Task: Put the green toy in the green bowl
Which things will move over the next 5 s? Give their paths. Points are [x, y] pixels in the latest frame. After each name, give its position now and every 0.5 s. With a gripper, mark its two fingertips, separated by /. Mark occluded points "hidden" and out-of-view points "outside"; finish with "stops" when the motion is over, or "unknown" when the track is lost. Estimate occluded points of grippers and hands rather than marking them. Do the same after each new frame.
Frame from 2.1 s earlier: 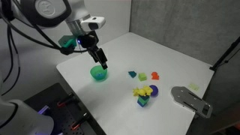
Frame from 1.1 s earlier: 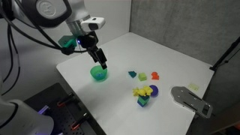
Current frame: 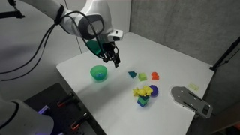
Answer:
gripper: [117, 67]/[109, 61] [125, 71]/[119, 64] [128, 72]/[122, 65] [128, 71]/[122, 64] [131, 67]/[126, 61] [133, 71]/[128, 65] [134, 74]/[129, 68] [135, 76]/[131, 70] [136, 76]/[132, 71] [136, 72]/[134, 71] [137, 67]/[136, 66]

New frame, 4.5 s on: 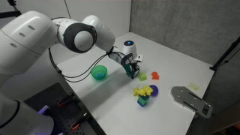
dark teal green toy: [132, 74] [131, 74] [130, 73] [130, 73] [130, 73] [130, 69] [129, 64] [118, 63] [107, 65] [102, 72] [100, 75]
gripper: [136, 71]/[135, 70] [137, 68]/[136, 66] [135, 74]/[131, 69] [133, 76]/[129, 69] [133, 75]/[130, 71] [133, 70]/[131, 67] [131, 65]/[129, 63] [121, 64]/[119, 62] [109, 67]/[107, 64] [101, 70]/[98, 66] [100, 73]/[95, 65]

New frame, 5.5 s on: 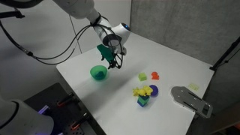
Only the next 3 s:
gripper: [108, 69]/[102, 61] [121, 65]/[114, 59] [129, 62]/[122, 56] [126, 60]/[117, 54] [118, 55]/[108, 48] [115, 55]/[104, 47] [115, 55]/[104, 47]

